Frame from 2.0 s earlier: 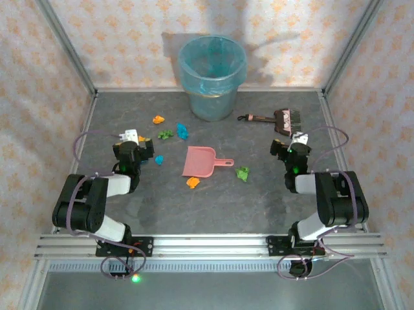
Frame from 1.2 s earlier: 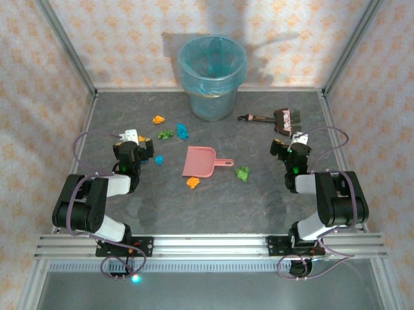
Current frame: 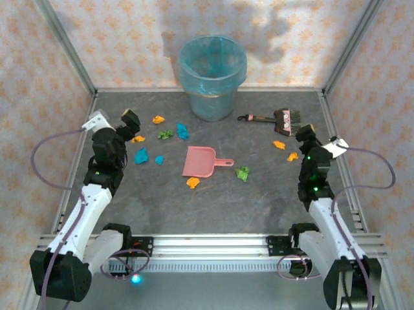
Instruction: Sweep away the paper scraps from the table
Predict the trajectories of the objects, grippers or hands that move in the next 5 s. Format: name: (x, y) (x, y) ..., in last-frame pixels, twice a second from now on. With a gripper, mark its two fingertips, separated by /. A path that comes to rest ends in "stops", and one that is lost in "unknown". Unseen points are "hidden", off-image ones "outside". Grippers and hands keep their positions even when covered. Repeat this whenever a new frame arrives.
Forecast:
brown hand brush: (277, 121) (277, 121) (277, 121) (277, 121) (277, 121) (277, 121) (277, 121) (276, 121) (272, 121) (269, 129) (268, 130)
robot's left gripper: (107, 125)/(127, 112) (115, 138)/(130, 120) (152, 160)/(171, 147) (167, 180)/(187, 168) (171, 178)/(192, 168) (169, 173)/(192, 167) (169, 171)/(192, 167) (169, 170)/(191, 166) (168, 169)/(190, 165) (168, 166)/(191, 162) (201, 149)/(224, 153)
robot's right gripper: (311, 126)/(326, 144) (279, 130)/(293, 142) (247, 153)/(263, 159) (246, 146)/(261, 152) (257, 129)/(267, 140) (260, 113)/(264, 126) (257, 116)/(261, 127) (255, 117)/(258, 124) (251, 130)/(254, 133) (250, 141)/(258, 146) (273, 138)/(285, 149)

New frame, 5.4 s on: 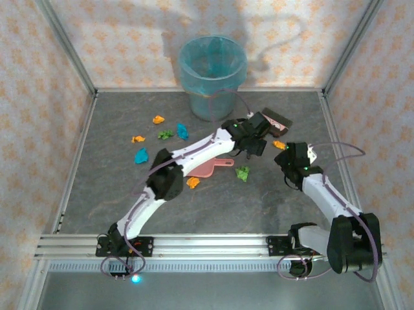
brown hand brush: (268, 130) (268, 130) (268, 130) (262, 131) (256, 131) (248, 136) (250, 140) stops
robot's left gripper: (238, 139)/(257, 147) (243, 144)/(259, 153) (250, 145)/(263, 152) (254, 146)/(260, 148) (248, 148)/(253, 149) (250, 157)/(255, 155) (249, 154)/(264, 151) (245, 149)/(256, 148) (248, 146)/(257, 146) (250, 146)/(253, 146) (252, 145)/(255, 144)

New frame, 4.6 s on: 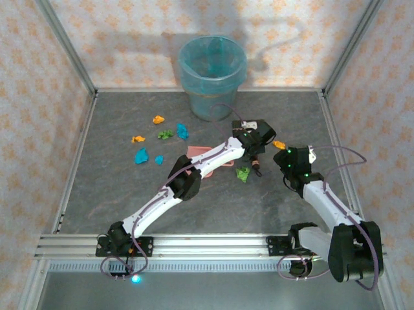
brown hand brush: (250, 141) (254, 138) (257, 132) (248, 132) (238, 131) (228, 130) (227, 127) (226, 124) (226, 125) (235, 123) (257, 133)
robot's left gripper: (249, 146)/(253, 146) (253, 143)/(256, 142) (253, 140)/(256, 139) (246, 148)/(248, 146) (237, 143)/(238, 141) (230, 140)/(231, 138) (229, 137)/(229, 135) (230, 134)/(231, 132) (230, 134)/(231, 132) (230, 139)/(234, 126) (210, 146)/(224, 131)
robot's right gripper: (281, 156)/(290, 167) (275, 153)/(284, 164) (270, 143)/(278, 151) (264, 158)/(272, 165) (249, 151)/(252, 164) (243, 144)/(242, 158) (241, 143)/(239, 154) (241, 140)/(238, 151) (241, 141)/(239, 148) (248, 143)/(246, 149) (266, 152)/(268, 157)

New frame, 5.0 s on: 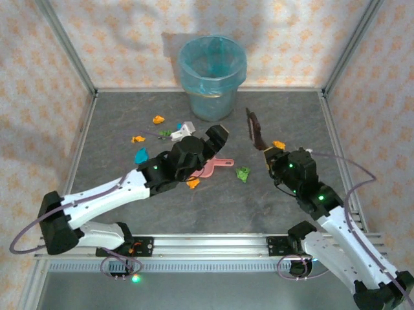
brown hand brush: (257, 133) (274, 125) (283, 128) (289, 126) (290, 125) (288, 125) stops
pink dustpan: (203, 161) (203, 161) (203, 161) (203, 161) (203, 161) (203, 161) (203, 161) (206, 153) (206, 150) (209, 146) (204, 151)
robot's left gripper: (211, 146)/(224, 130) (166, 150)/(190, 139) (189, 170)/(212, 157) (221, 179)/(236, 162) (225, 177)/(237, 159) (223, 171)/(231, 159) (223, 168)/(230, 158) (225, 165)/(229, 160) (225, 166)/(228, 163) (217, 167)/(221, 167) (194, 173)/(198, 174)
robot's right gripper: (266, 152)/(267, 157) (279, 144)/(285, 147) (283, 146)/(289, 148) (287, 146)/(293, 149) stops

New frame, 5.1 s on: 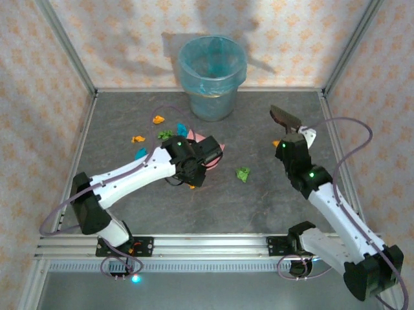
brown hand brush: (286, 124) (266, 130) (253, 143) (247, 156) (243, 161) (238, 162) (251, 142) (266, 128) (270, 125) stops
pink dustpan: (203, 152) (209, 178) (222, 195) (231, 197) (232, 192) (228, 187) (226, 184) (225, 172) (226, 132) (219, 94) (222, 75)
green paper scrap: (243, 173) (243, 173) (243, 173) (243, 173) (243, 173) hidden hidden hidden hidden hidden (213, 83)
robot's left gripper: (190, 177)/(193, 178) (185, 201)/(187, 203) (202, 211)/(204, 212) (213, 212)/(215, 214) (215, 207)/(217, 208) (210, 205)/(212, 207) (209, 204)/(211, 205) (207, 197)/(209, 198) (209, 160)/(211, 161) (212, 120)/(214, 120) (218, 104)/(220, 104)
robot's right gripper: (286, 142)/(292, 145) (275, 139)/(281, 142) (267, 153)/(273, 155) (262, 160)/(268, 163) (259, 167)/(264, 171) (255, 173)/(259, 177) (266, 159)/(270, 163) (276, 150)/(281, 153) (277, 146)/(282, 149) stops

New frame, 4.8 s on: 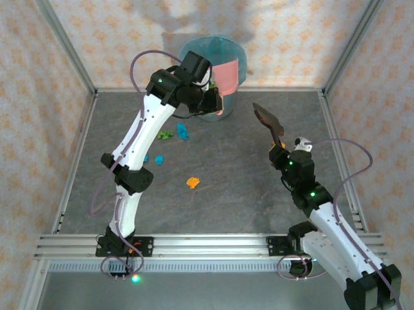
brown hand brush: (270, 124) (269, 124) (269, 123) (268, 124) (268, 124) (275, 122) (287, 128) (294, 130) (289, 133) stops
pink dustpan: (221, 80) (221, 63) (219, 46) (221, 36) (225, 35) (238, 40) (257, 71) (242, 169) stops
robot's left gripper: (217, 108)/(219, 108) (221, 92)/(222, 91) (223, 61)/(223, 59) (227, 48)/(227, 46) (232, 49)/(232, 47) (243, 58)/(243, 57) (255, 93)/(255, 92) (209, 155)/(209, 155) (197, 167)/(210, 170) (207, 176)/(224, 189) (208, 183)/(223, 197)
robot's right gripper: (276, 147)/(281, 149) (275, 146)/(280, 149) (275, 146)/(280, 149) (274, 147)/(279, 150) (274, 147)/(279, 149) (279, 146)/(284, 148) (288, 150)/(293, 154) (297, 149)/(302, 153) (289, 151)/(294, 154) stops

